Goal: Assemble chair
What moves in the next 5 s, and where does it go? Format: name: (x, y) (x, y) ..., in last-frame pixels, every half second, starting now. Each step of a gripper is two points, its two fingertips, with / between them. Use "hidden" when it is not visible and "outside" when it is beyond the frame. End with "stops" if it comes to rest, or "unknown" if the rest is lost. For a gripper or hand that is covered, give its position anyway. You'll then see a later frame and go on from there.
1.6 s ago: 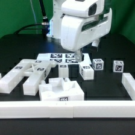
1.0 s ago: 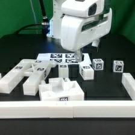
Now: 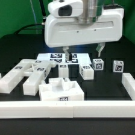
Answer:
white chair seat: (61, 91) (61, 91) (61, 91) (61, 91) (60, 92) (58, 92) (58, 92) (73, 92) (91, 93) (103, 93) (106, 93)
white chair backrest: (28, 74) (28, 74) (28, 74) (27, 74) (25, 73) (22, 73) (21, 72) stops
gripper: (72, 60)/(94, 57) (65, 69)/(89, 66) (63, 74)/(87, 70) (60, 86)/(85, 82) (64, 92)/(83, 89) (73, 91)/(75, 91) (74, 91)/(75, 91) (88, 91)/(89, 91) (110, 95)/(112, 95) (122, 95)/(123, 95) (111, 93)/(126, 92)

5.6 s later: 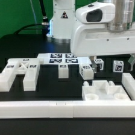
white chair leg: (86, 71) (86, 71) (86, 71) (86, 71) (86, 71) (86, 71) (86, 71) (86, 71) (89, 64) (92, 56) (94, 51)
gripper: (100, 72)/(126, 70) (91, 73)/(115, 71) (77, 71)/(99, 69) (78, 68)/(99, 67) (77, 68)/(98, 66) (77, 72)/(98, 71) (77, 76)/(97, 74) (83, 75)/(92, 74) (85, 65)/(94, 65) (85, 63)/(95, 62) (91, 49)/(102, 49)

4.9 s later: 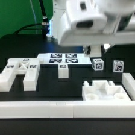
white chair seat: (106, 93) (106, 93) (106, 93) (106, 93) (106, 93) (106, 93) (106, 93) (106, 93) (108, 93) (109, 93) (109, 93)
white chair leg: (94, 51) (97, 54) (101, 60) (112, 64) (123, 68) (125, 72) (126, 78) (125, 82) (127, 83) stops
gripper: (90, 51)/(101, 50) (92, 53)/(104, 52) (99, 52)/(111, 52) (109, 55)/(122, 54) (117, 56)/(130, 55) (121, 61)/(134, 60) (122, 66)/(134, 65) (121, 71)/(133, 70) (124, 73)/outside (121, 73)/outside (118, 66)/outside

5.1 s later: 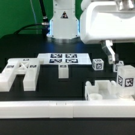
white chair seat: (109, 93) (109, 93) (109, 93) (109, 93) (109, 93) (110, 93) (112, 93) (113, 93) stops
white chair leg: (127, 83) (127, 83) (127, 83) (127, 83) (127, 83) (128, 83) (129, 83) (130, 83) stops
gripper: (118, 62)/outside (118, 62)/outside (116, 70)/outside (116, 74)/outside (123, 73)/(134, 72) (122, 73)/outside (124, 72)/outside (120, 71)/outside (119, 73)/outside (120, 75)/outside (124, 75)/outside

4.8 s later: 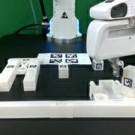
gripper: (120, 75)/outside (127, 74)/outside (126, 73)/outside (127, 72)/outside (128, 72)/outside (119, 72)/outside (120, 74)/outside (121, 76)/outside (126, 75)/outside (124, 75)/outside (125, 73)/outside

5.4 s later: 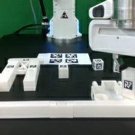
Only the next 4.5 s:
gripper: (126, 73)/outside (121, 73)/outside (120, 76)/outside (121, 77)/outside (126, 76)/outside (126, 74)/outside (127, 73)/outside (122, 72)/outside (118, 75)/outside (119, 77)/outside

